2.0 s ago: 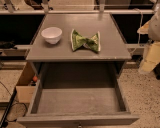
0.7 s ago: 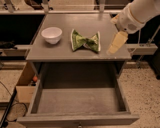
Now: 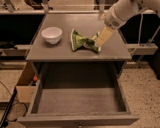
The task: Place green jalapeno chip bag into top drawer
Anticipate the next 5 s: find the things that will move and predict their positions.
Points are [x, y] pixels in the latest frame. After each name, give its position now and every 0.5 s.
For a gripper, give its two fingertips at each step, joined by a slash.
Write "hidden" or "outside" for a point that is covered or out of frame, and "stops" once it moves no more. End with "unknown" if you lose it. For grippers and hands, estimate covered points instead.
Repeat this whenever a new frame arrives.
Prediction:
green jalapeno chip bag: [86, 41] [86, 41] [86, 41] [86, 41] [86, 40] [86, 39] [89, 38] [97, 37] [105, 40] [116, 54] [120, 59]
robot gripper with yellow fingers: [97, 46]/[101, 17] [91, 45]/[96, 21] [88, 49]/[92, 27] [88, 45]/[90, 33] [88, 40]/[89, 37] [89, 39]/[89, 36] [91, 38]/[91, 35] [100, 37]/[100, 33] [108, 40]/[108, 35] [119, 54]/[121, 49] [124, 59]/[126, 54]

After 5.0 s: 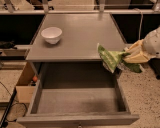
green jalapeno chip bag: [120, 59] [114, 67] [104, 83] [95, 95] [86, 100] [86, 99] [84, 96] [86, 89] [87, 82] stops
robot gripper with yellow fingers: [124, 59]/[126, 54] [118, 69]/[119, 62] [109, 85]/[110, 79] [98, 97]/[100, 91] [89, 102]/[90, 96] [89, 101]/[90, 95] [88, 98]/[89, 93] [89, 90]/[90, 86] [90, 83]/[91, 79] [90, 82]/[91, 78] [90, 83]/[90, 78]

